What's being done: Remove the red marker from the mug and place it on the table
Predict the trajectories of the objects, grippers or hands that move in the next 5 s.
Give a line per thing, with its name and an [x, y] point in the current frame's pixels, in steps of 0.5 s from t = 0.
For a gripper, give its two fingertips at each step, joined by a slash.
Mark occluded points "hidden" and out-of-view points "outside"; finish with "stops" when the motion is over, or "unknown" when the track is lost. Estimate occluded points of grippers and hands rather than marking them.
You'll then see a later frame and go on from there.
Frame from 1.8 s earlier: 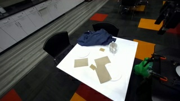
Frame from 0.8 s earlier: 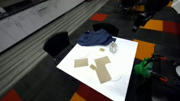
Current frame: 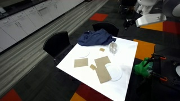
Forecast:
gripper: [137, 27]/[126, 30] [135, 31]/[124, 32] [131, 33]/[121, 34] [129, 35]/[120, 36] [127, 38]/[118, 39] [127, 38]/[118, 39] [124, 39]/[117, 40] [121, 41]/[115, 41] [119, 43]/[115, 44] [118, 44]/[114, 44] [117, 45]/[113, 45]

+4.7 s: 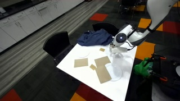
red marker: [113, 46] hidden hidden hidden hidden [114, 43] [119, 41] [127, 37] [134, 35] [132, 39] [130, 43]
gripper: [118, 44]/[114, 44] [116, 45]/[113, 45] [116, 46]/[112, 46] [114, 46]/[113, 46] [113, 45]/[112, 45] [115, 42]/[113, 42] [119, 37]/[117, 38] [128, 34]/[126, 34] [135, 33]/[134, 33] [133, 36]/[131, 36] [131, 42]/[129, 43]

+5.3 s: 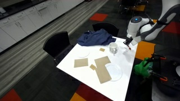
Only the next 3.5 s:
red marker: [128, 46] [127, 46] [125, 46] stops
gripper: [128, 44]/[127, 45] [126, 44]/[125, 44] [125, 44]/[124, 45] [126, 43]/[122, 45] [127, 37]/[121, 41] [127, 31]/[121, 35] [128, 27]/[121, 30] [128, 25]/[121, 29]

